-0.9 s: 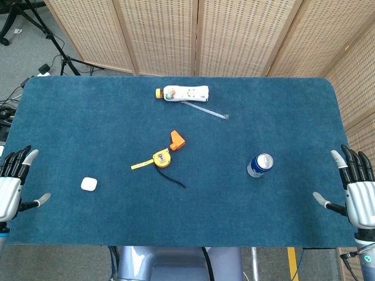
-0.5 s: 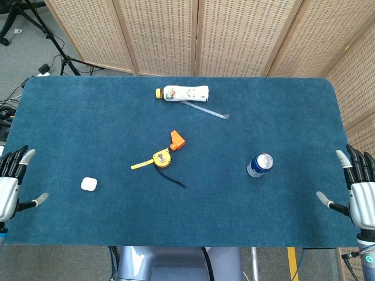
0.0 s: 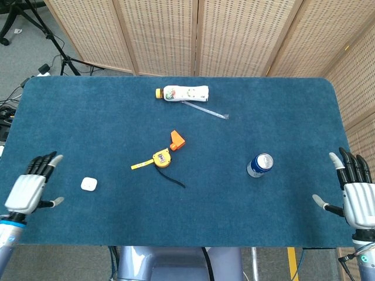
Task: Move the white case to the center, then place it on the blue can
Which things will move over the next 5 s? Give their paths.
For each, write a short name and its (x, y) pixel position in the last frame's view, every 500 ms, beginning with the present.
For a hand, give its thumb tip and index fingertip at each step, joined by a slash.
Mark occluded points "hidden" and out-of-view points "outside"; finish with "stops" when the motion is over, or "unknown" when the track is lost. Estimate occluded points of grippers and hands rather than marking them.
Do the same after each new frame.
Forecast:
white earbud case: (89, 184) (89, 184) (89, 185) (106, 181) (156, 178) (189, 184) (193, 184) stops
left robot hand: (63, 198)/(62, 156) (81, 195)/(87, 168) (88, 193)/(95, 177) (105, 190)/(114, 175) (154, 185)/(165, 171) (186, 191)/(196, 176) (183, 191)/(200, 156) (99, 169)/(100, 125) (71, 177)/(63, 132) (54, 182)/(41, 136) (53, 182)/(39, 135)
right robot hand: (313, 196)/(330, 153) (314, 194)/(331, 152) (315, 193)/(333, 151) (316, 193)/(335, 151) (317, 194)/(336, 151) (317, 193)/(336, 150) (317, 194)/(335, 151) (293, 200)/(295, 158) (245, 201)/(233, 165) (209, 200)/(190, 171) (196, 196)/(183, 173)

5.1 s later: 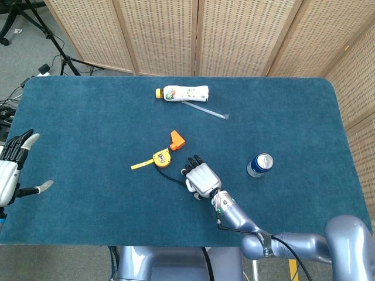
white earbud case: (193, 184) (192, 183) (187, 179) (242, 142) (268, 157) (264, 162) (264, 162) (265, 156) stops
left robot hand: (53, 181)/(39, 135) (52, 180)/(38, 133) (53, 180)/(39, 133) (60, 185)/(50, 139) (64, 187)/(56, 141) (64, 186)/(56, 140) (63, 186)/(56, 140) (63, 186)/(56, 140) (63, 186)/(56, 140) (63, 186)/(55, 140) (58, 186)/(48, 140)
right robot hand: (195, 194)/(183, 173) (192, 191)/(182, 173) (187, 187)/(178, 169) (240, 152)/(236, 130) (263, 167)/(261, 147) (260, 171)/(257, 152) (261, 171)/(257, 152) (262, 166)/(257, 149) (263, 168)/(255, 147) (263, 170)/(254, 147) (272, 174)/(265, 140)

